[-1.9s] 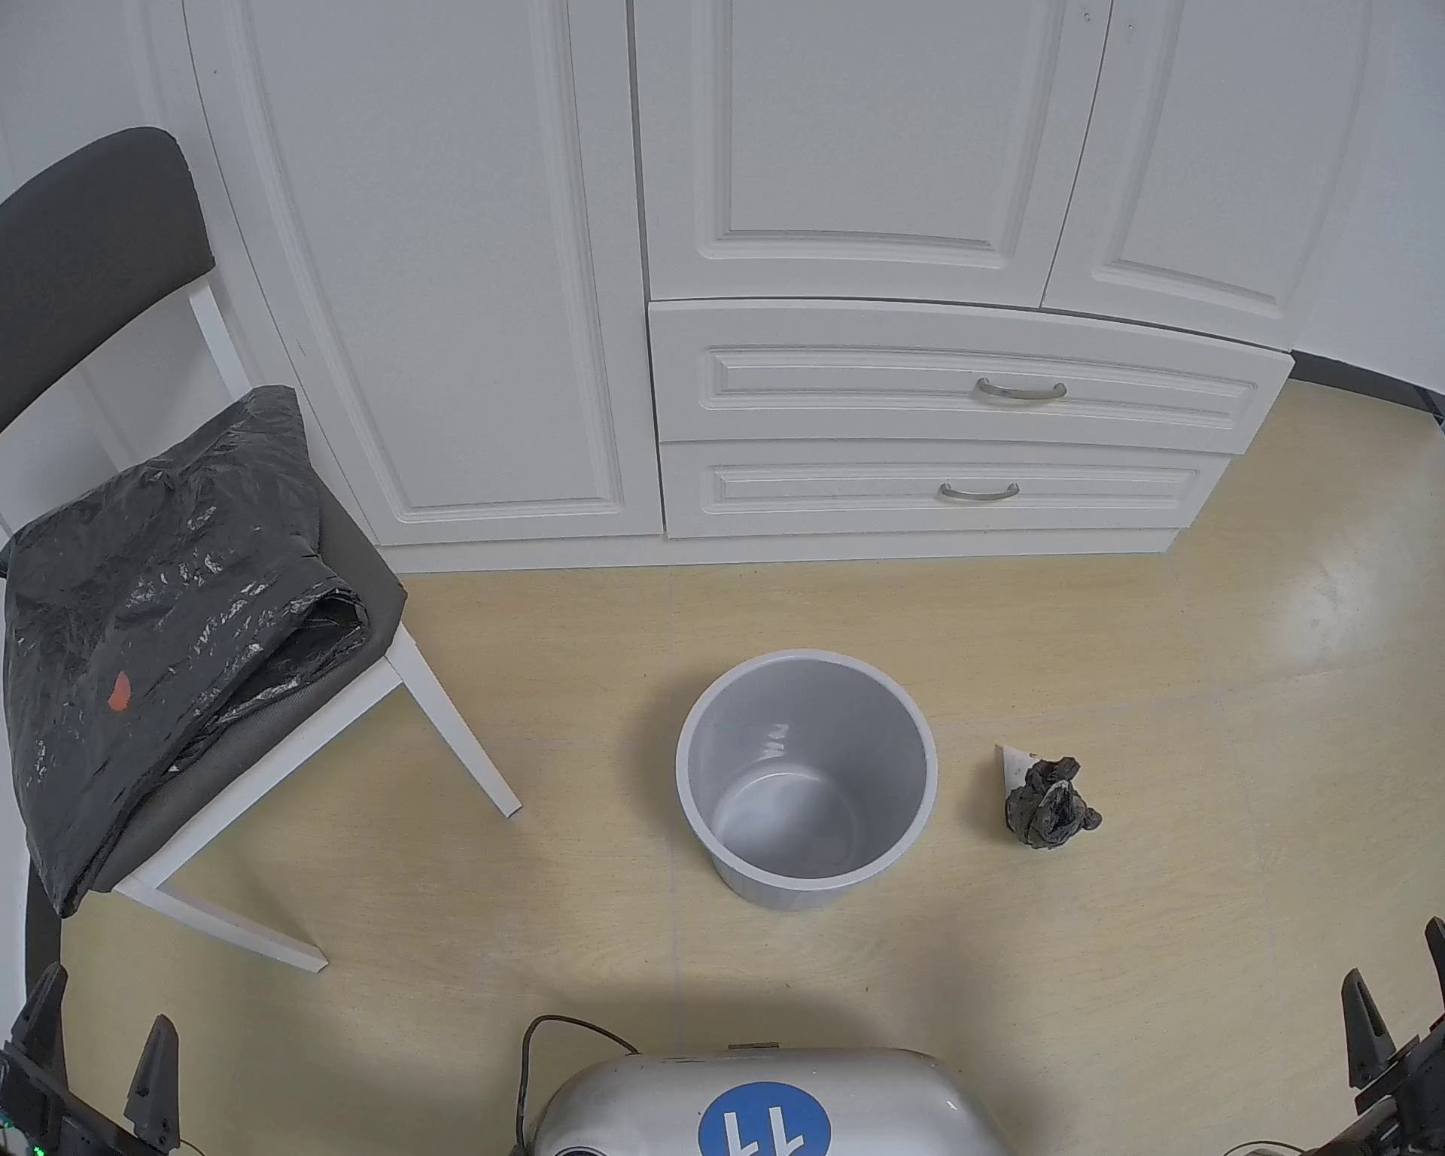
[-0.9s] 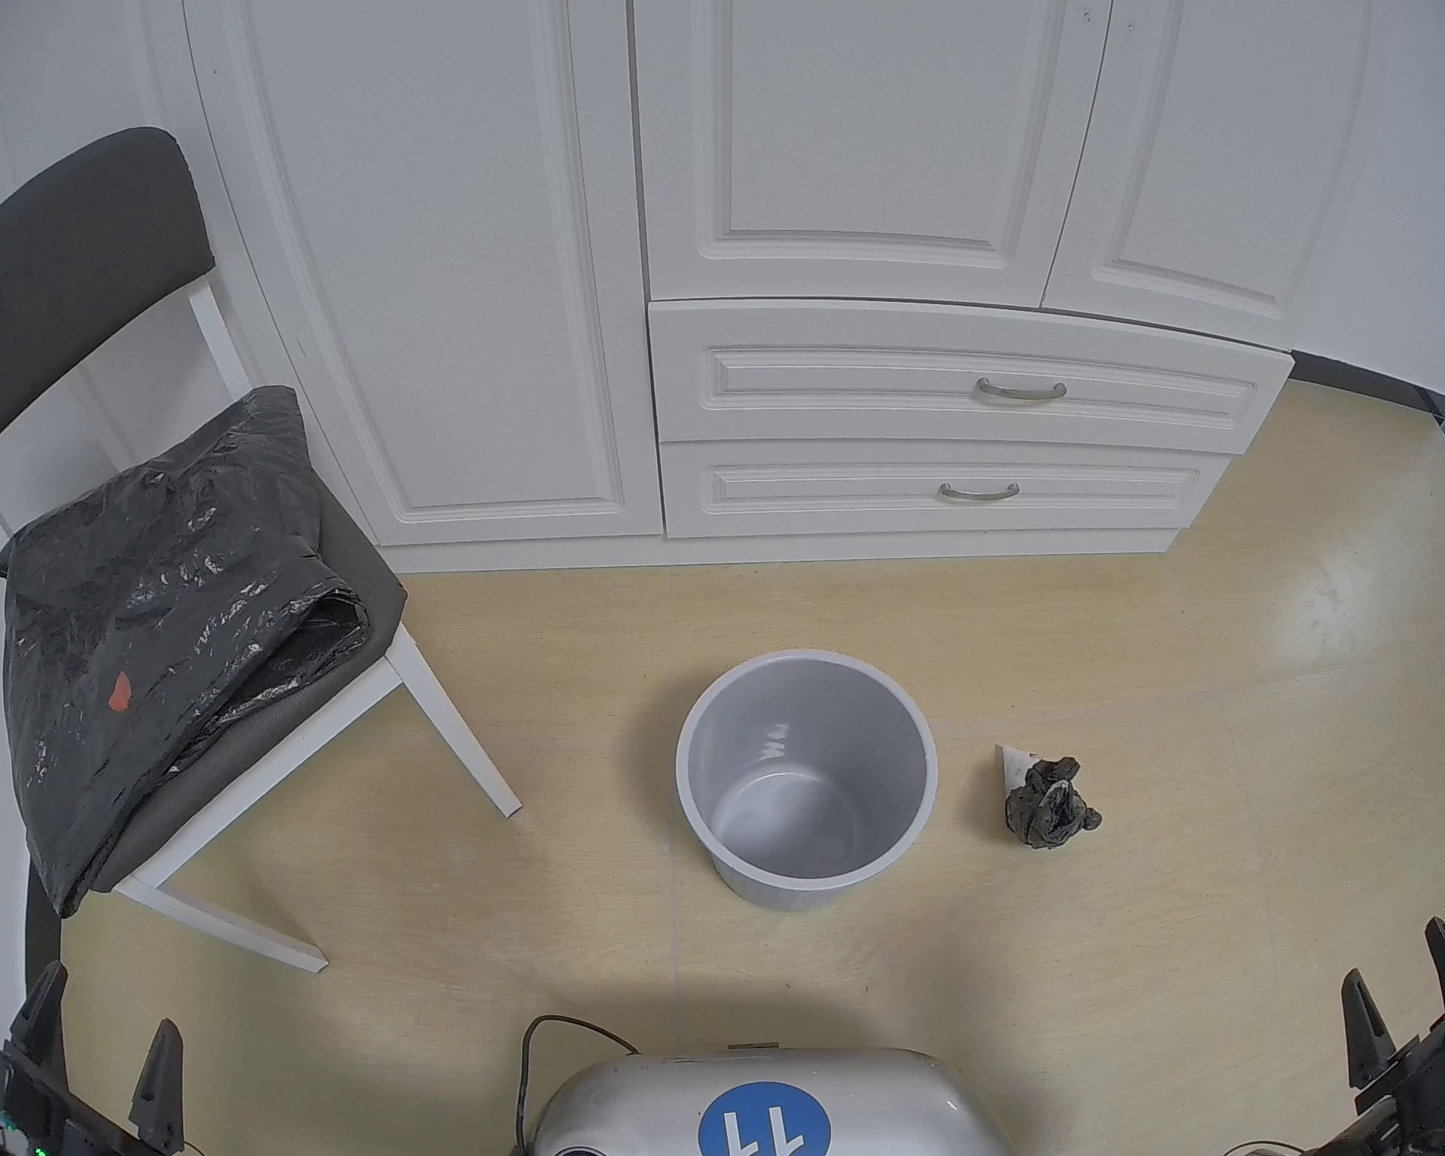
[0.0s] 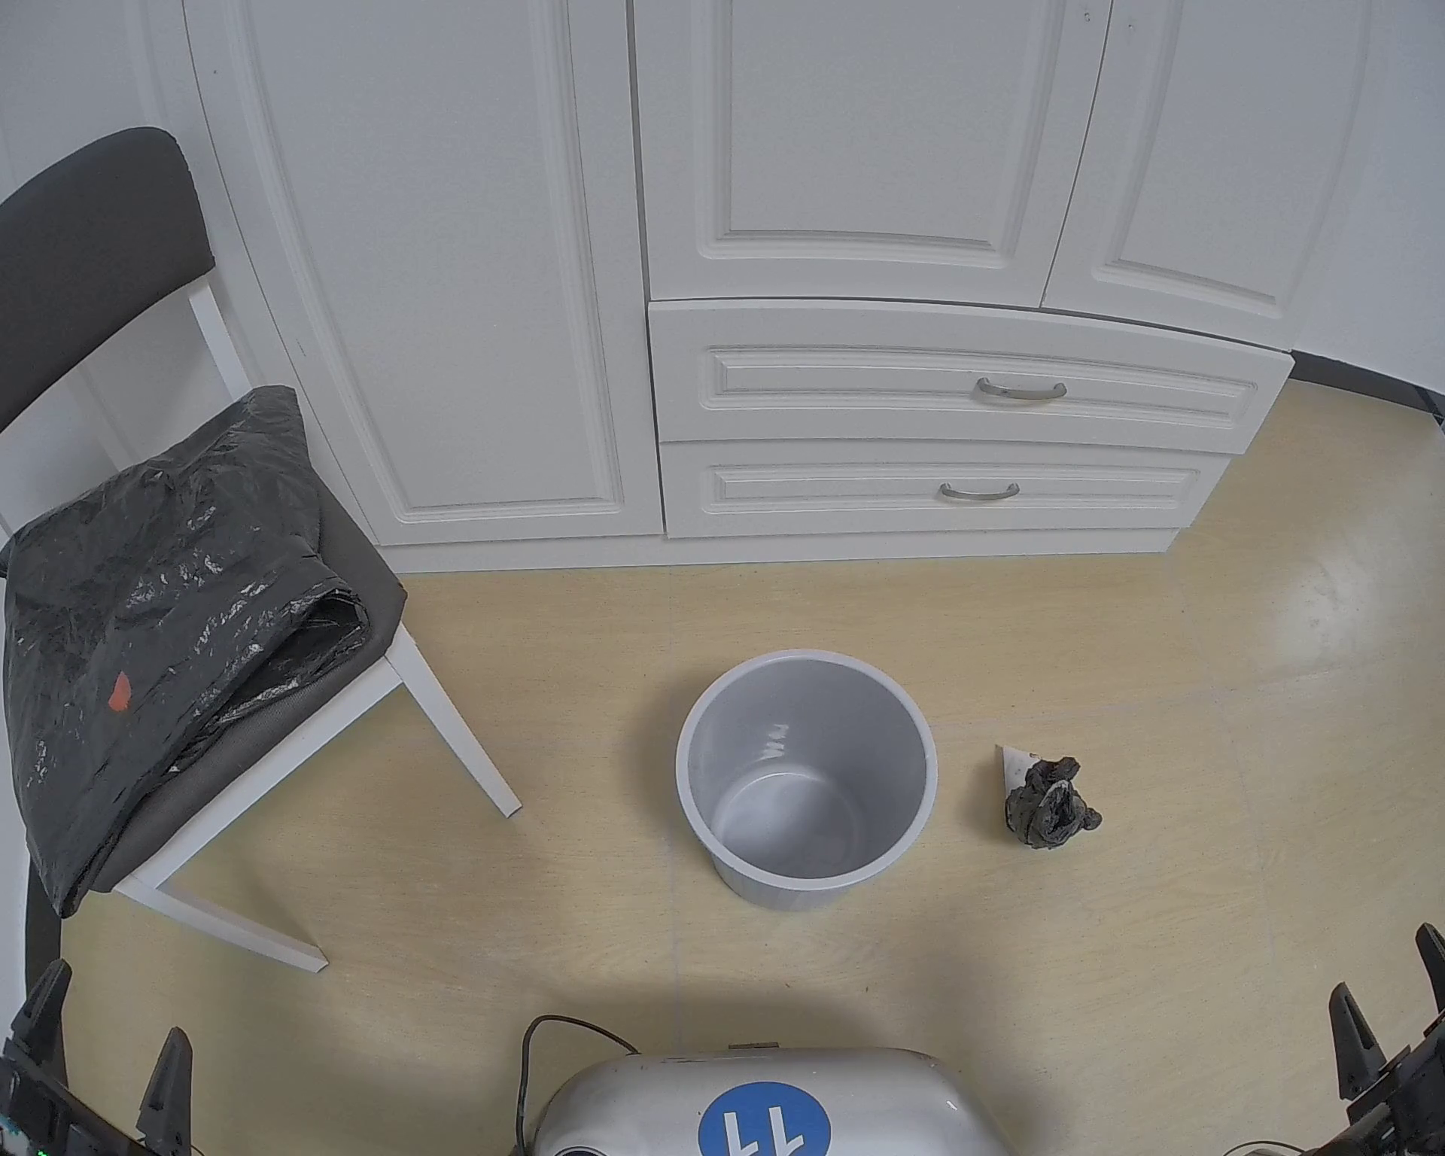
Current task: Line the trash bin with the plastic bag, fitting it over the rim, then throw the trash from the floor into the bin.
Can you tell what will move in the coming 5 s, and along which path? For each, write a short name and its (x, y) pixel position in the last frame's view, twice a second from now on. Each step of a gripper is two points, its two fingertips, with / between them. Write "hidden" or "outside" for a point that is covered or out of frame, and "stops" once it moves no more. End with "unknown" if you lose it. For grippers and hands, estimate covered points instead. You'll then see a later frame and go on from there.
robot's left gripper: (67, 966)/(177, 1030) (68, 966)/(178, 1030) outside/(77, 970) outside/(97, 922) outside/(80, 885) outside/(53, 731) outside/(39, 803) outside/(67, 879) outside/(76, 883) (4, 850)/(86, 894) outside/(76, 869)
robot's right gripper: (1341, 988)/(1420, 931) (1338, 991)/(1422, 929) (1374, 962)/outside (1383, 866)/outside (1338, 763)/(1409, 722) (1327, 762)/(1398, 724) (1319, 772)/(1391, 731) (1315, 779)/(1386, 735) stops

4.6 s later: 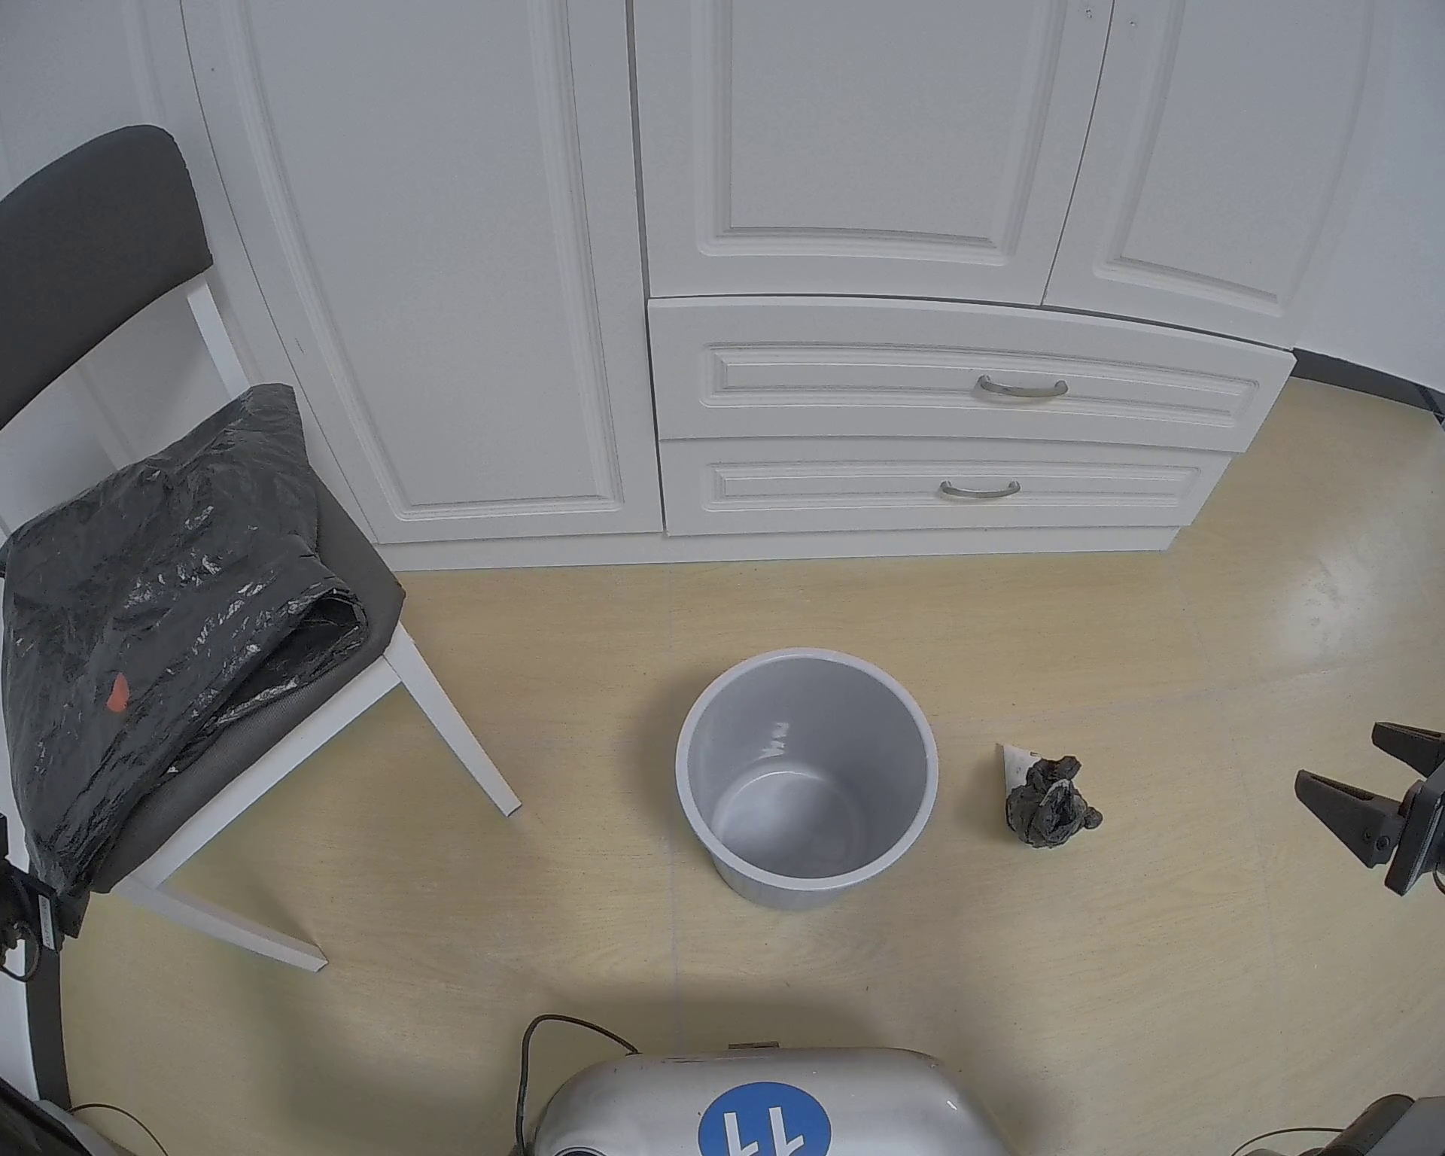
black plastic bag: (167, 621) (168, 615) (171, 608) (176, 598) (181, 586) (185, 573) (177, 567) (191, 555) (257, 530) (350, 524) (448, 535)
robot's left gripper: (1, 843)/(82, 886) outside/(75, 868) outside/(41, 818) outside/(50, 807) outside/(51, 791) outside/(27, 736) outside/(0, 712) (7, 702)/(11, 701) (141, 565)/(146, 565) (269, 405)/(275, 405) (257, 300)/(263, 297)
robot's right gripper: (1304, 777)/(1376, 732) (1306, 780)/(1378, 734) (1307, 781)/(1378, 733) (1310, 783)/(1380, 733) (1309, 785)/(1379, 732) (1310, 785)/(1379, 732) (1312, 784)/(1381, 730) (1308, 787)/(1377, 733) (1276, 774)/(1342, 723) (1188, 795)/(1265, 731) (990, 780)/(1109, 726)

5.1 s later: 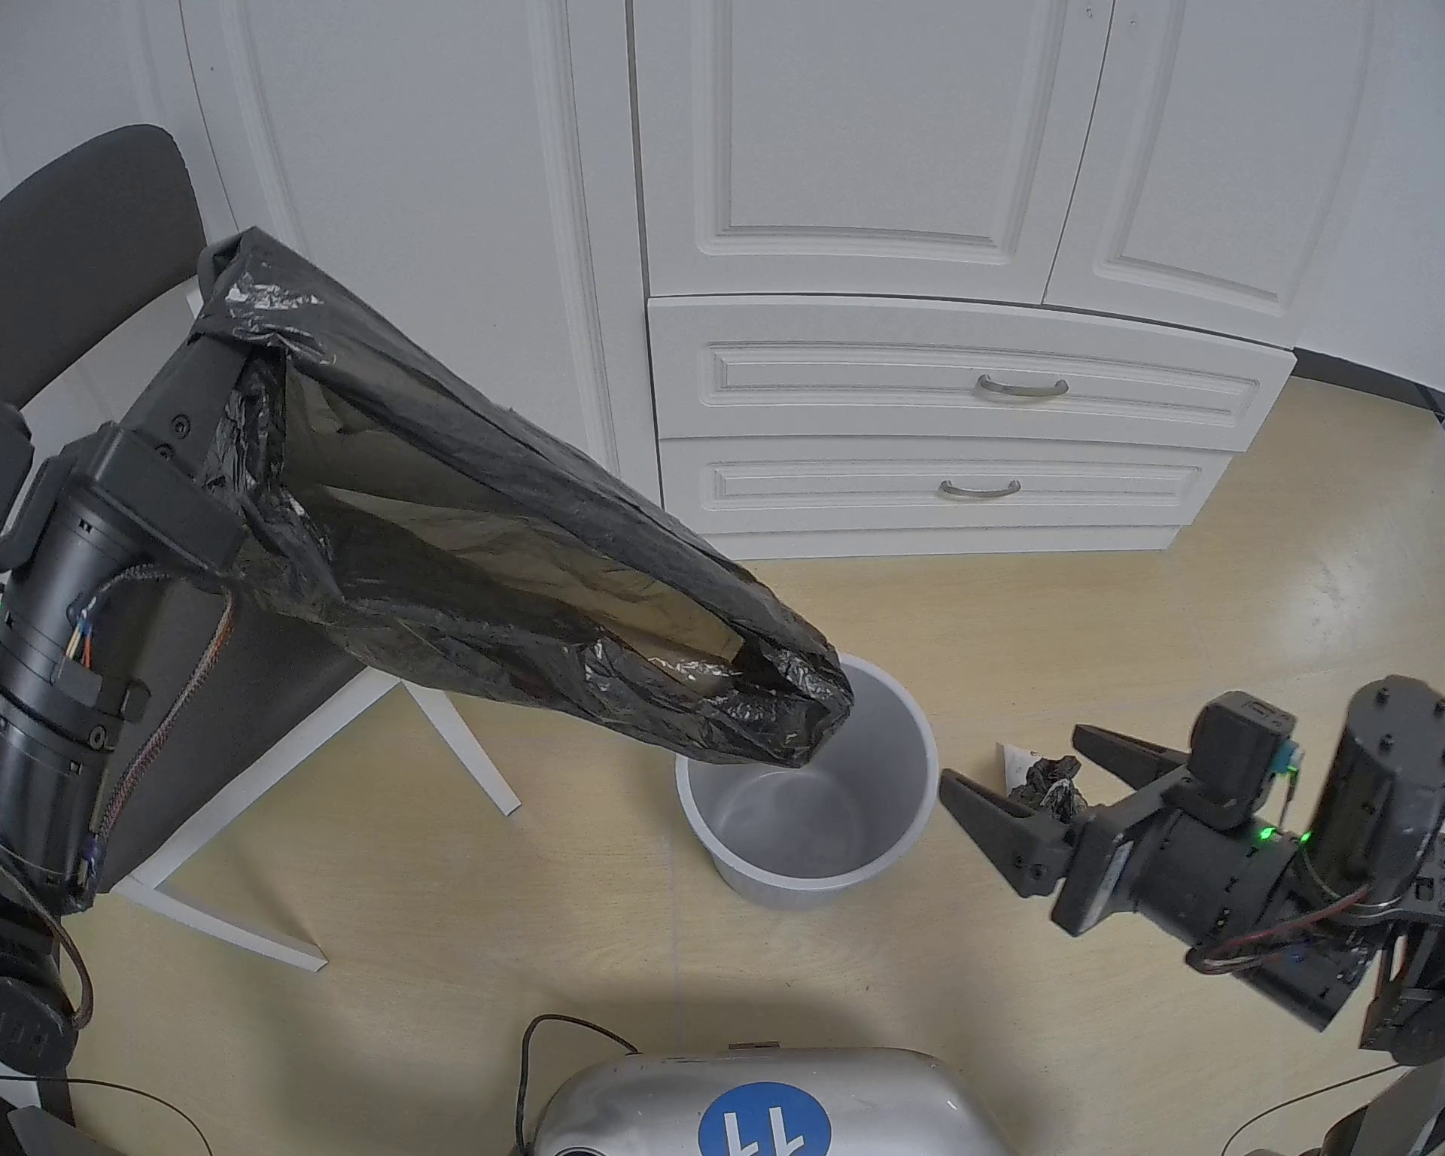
black plastic bag: (467, 537) (469, 550) (440, 531) (404, 502) (387, 493) (375, 490) (364, 494) (348, 488) (332, 476) stops
robot's left gripper: (255, 285)/(262, 282) (263, 255)/(270, 251) (254, 239)/(260, 234) (196, 190)/(201, 184) (171, 166)/(176, 160) (177, 161)/(182, 155) (171, 156)/(176, 149) (166, 154)/(171, 147) (149, 146)/(153, 139) (161, 167)/(164, 161) (161, 168)/(165, 161)
robot's right gripper: (949, 778)/(1076, 735) (780, 775)/(924, 754) (750, 704)/(889, 727) (674, 656)/(792, 726) (665, 634)/(764, 718) (652, 672)/(749, 746) (648, 700)/(746, 768) (651, 705)/(749, 771) (670, 705)/(763, 771) (676, 684)/(770, 751) (711, 711)/(736, 730)

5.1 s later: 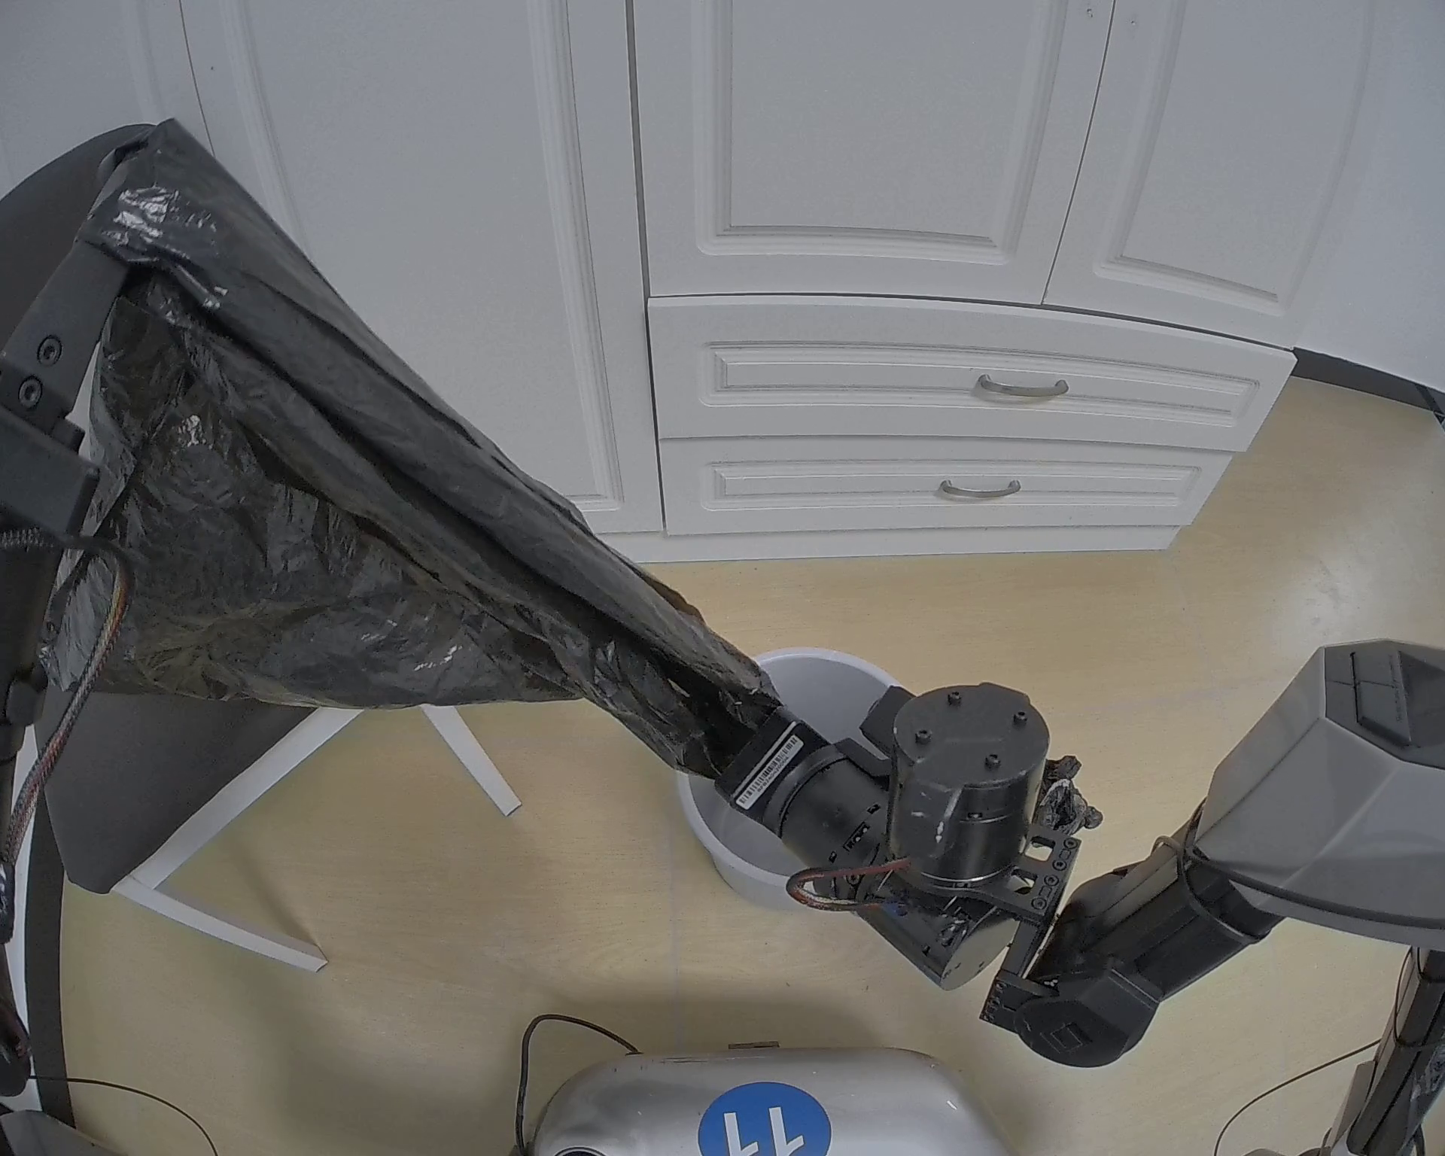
black plastic bag: (334, 485) (470, 537) (709, 594) (871, 654) (900, 691) (881, 705) (858, 713) (930, 648) (808, 621) (834, 627) (863, 630)
robot's left gripper: (164, 170)/(168, 164) (230, 231)/(235, 227) (386, 393)/(393, 392) (534, 559)/(543, 560) (546, 639)/(555, 641) (494, 657)/(503, 660) (497, 643)/(506, 646) (615, 652)/(625, 656) (826, 669)/(838, 676) (764, 635)/(774, 638) (777, 623)/(787, 626)
robot's right gripper: (719, 713)/(726, 718) (758, 688)/(764, 689) (992, 686)/(999, 685) (1148, 686)/(1154, 684) (1173, 724)/(1179, 720) (1194, 737)/(1200, 733) (1190, 721)/(1196, 717) (1140, 595)/(1146, 592) (965, 591)/(973, 588) (897, 654)/(905, 651) (919, 639)/(925, 637)

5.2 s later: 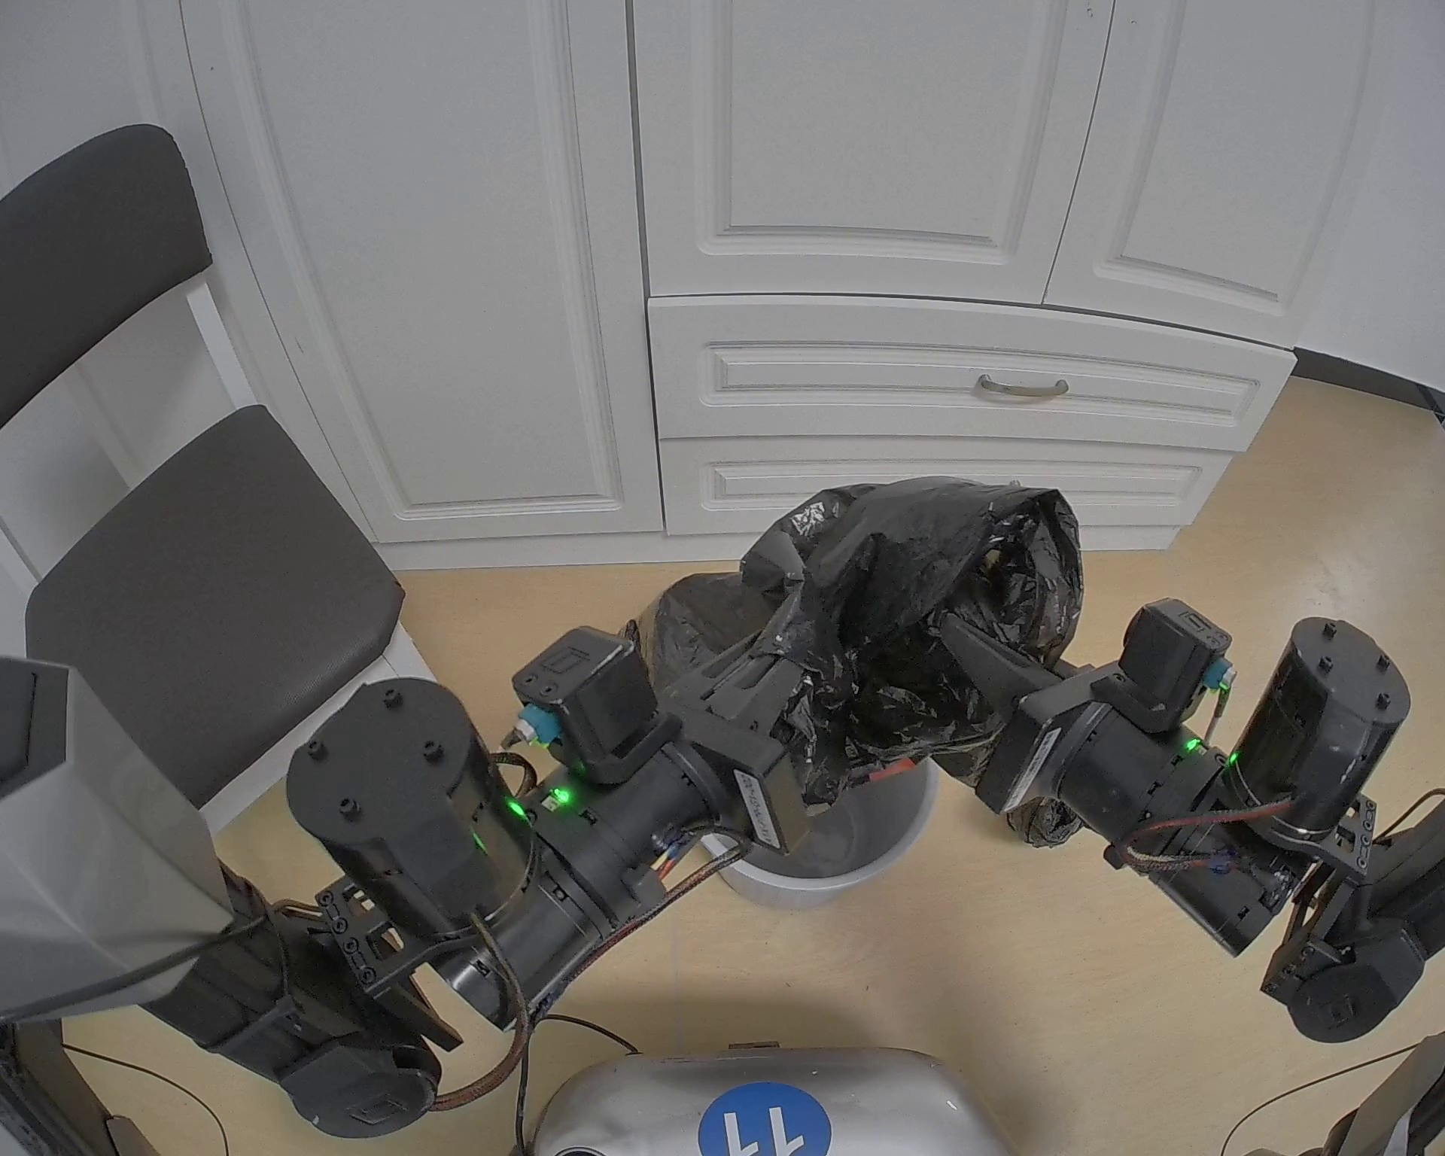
black plastic bag: (876, 630) (919, 622) (962, 614) (945, 621) (889, 641) (843, 687) (822, 708) (808, 718) (807, 720) (795, 716) (776, 708)
robot's left gripper: (794, 628)/(804, 631) (821, 582)/(830, 582) (767, 610)/(775, 609) (686, 633)/(693, 633) (633, 637)/(641, 637) (619, 724)/(626, 724) (644, 771)/(650, 772) (657, 840)/(663, 841) (648, 832)/(717, 839) (635, 829)/(745, 839) (655, 829)/(766, 834)
robot's right gripper: (952, 626)/(958, 625) (1085, 589)/(1091, 588) (1107, 557)/(1113, 556) (1093, 571)/(1098, 570) (1038, 616)/(1044, 615) (968, 676)/(974, 675) (790, 703)/(796, 703) (718, 730)/(724, 731) (721, 718)/(727, 719) (721, 729)/(727, 731) (674, 710)/(680, 713)

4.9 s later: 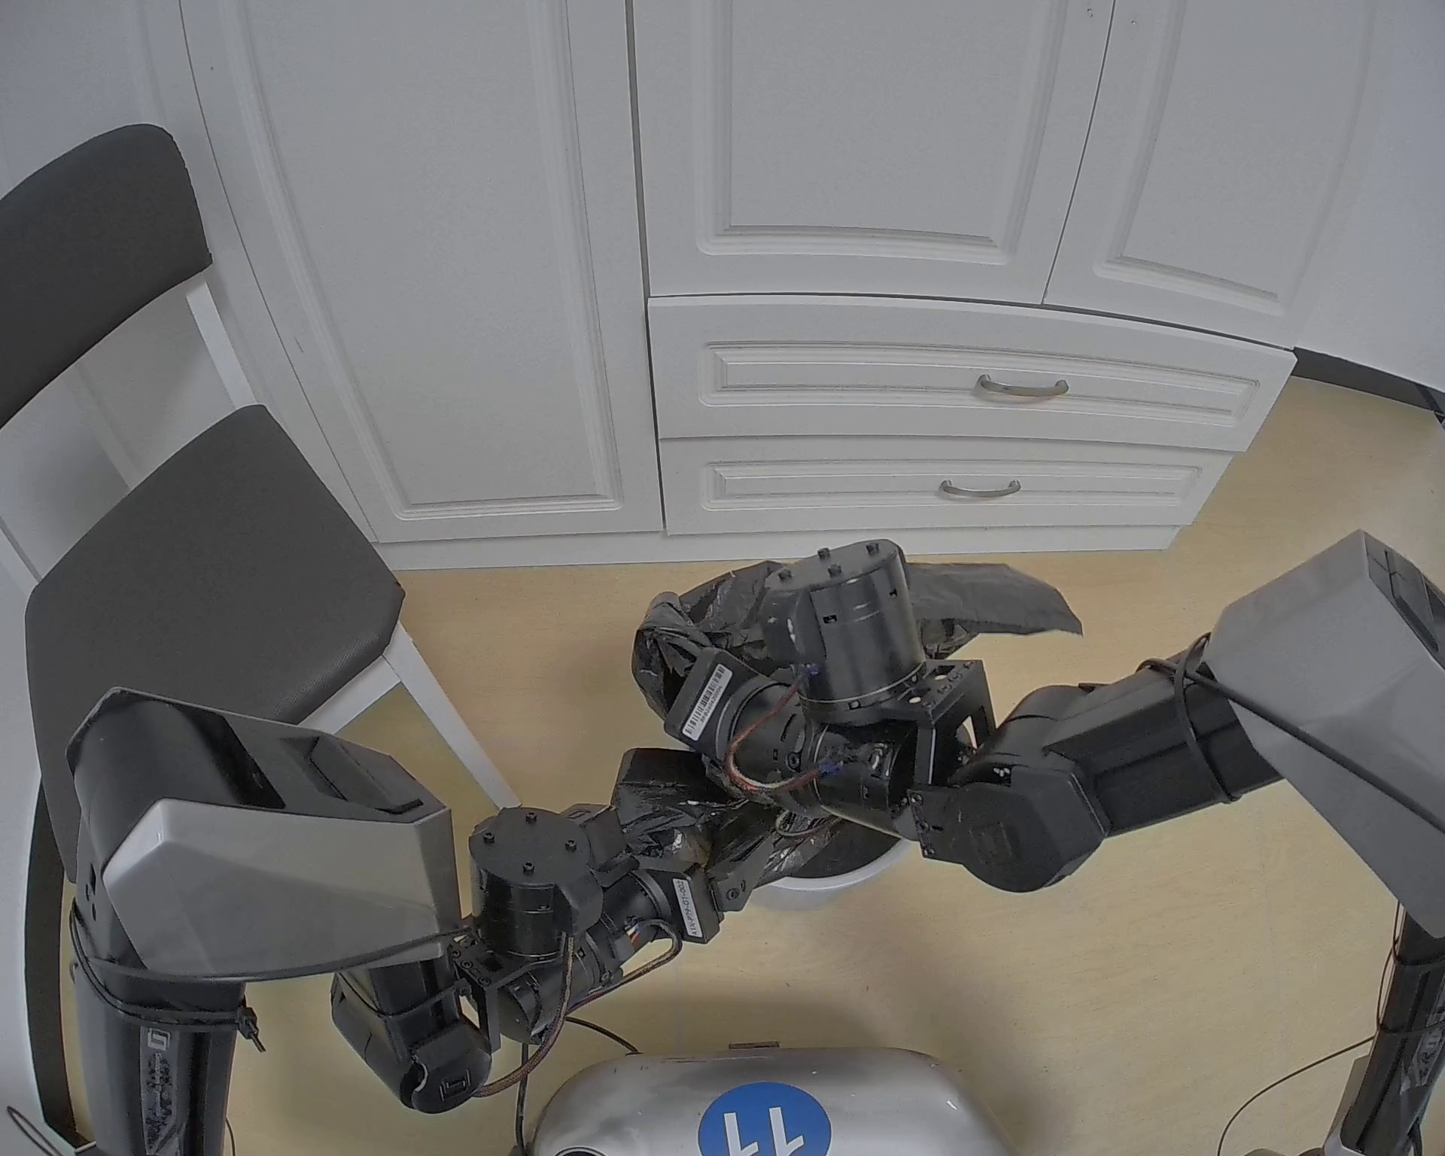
black plastic bag: (777, 709) (772, 704) (777, 704) (772, 704) (777, 713) (768, 709) (750, 664) (768, 623) (750, 673) (744, 691) (738, 709)
robot's left gripper: (653, 831)/(764, 838) (654, 813)/(764, 811) (651, 791)/(758, 779) (674, 779)/(722, 772) (693, 778)/(699, 778) (697, 781)/(702, 781) (680, 735)/(686, 734) (677, 707)/(684, 708) (656, 747)/(662, 748) (650, 761)/(656, 761) (649, 765)/(655, 766)
robot's right gripper: (682, 710)/(688, 713) (670, 709)/(676, 713) (657, 724)/(662, 728) (645, 733)/(651, 738) (664, 730)/(670, 734) (662, 675)/(785, 735) (791, 633)/(933, 671) (922, 566)/(1053, 576) (977, 521)/(1098, 538) (972, 572)/(1002, 575) (892, 676)/(897, 676)

